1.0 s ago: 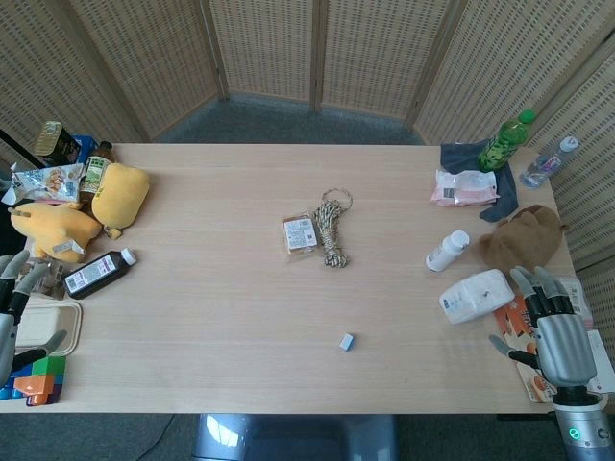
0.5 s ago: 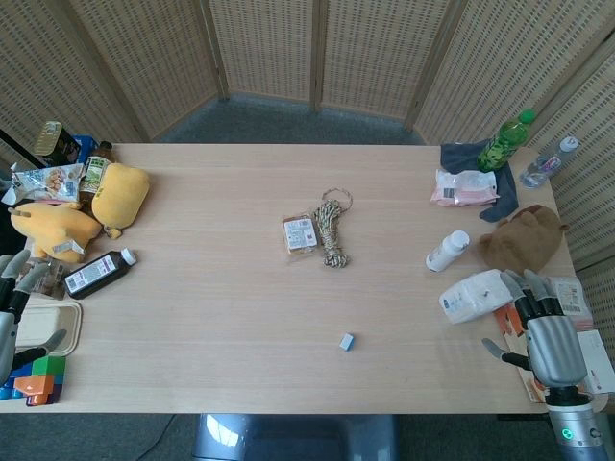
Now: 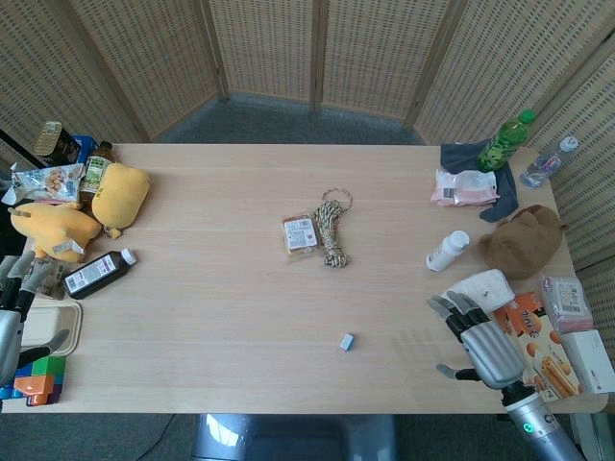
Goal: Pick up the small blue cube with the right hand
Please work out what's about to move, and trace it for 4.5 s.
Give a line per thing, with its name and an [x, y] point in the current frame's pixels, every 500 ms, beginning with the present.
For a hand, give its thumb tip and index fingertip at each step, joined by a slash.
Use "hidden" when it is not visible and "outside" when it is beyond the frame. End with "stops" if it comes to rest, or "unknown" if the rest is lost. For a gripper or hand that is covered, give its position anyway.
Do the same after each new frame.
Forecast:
small blue cube: [347, 342] [347, 342] [347, 342] [347, 342] [347, 342] [347, 342] [349, 343] [347, 341] [329, 319] [309, 292]
right hand: [437, 366]/[428, 302] [389, 381]/[365, 328] [364, 380]/[339, 337] [355, 366]/[334, 330] [355, 364]/[336, 335] [356, 359]/[340, 336] [353, 354]/[343, 337] [348, 349]/[342, 336] [330, 328]/[323, 314] [309, 301]/[304, 286]

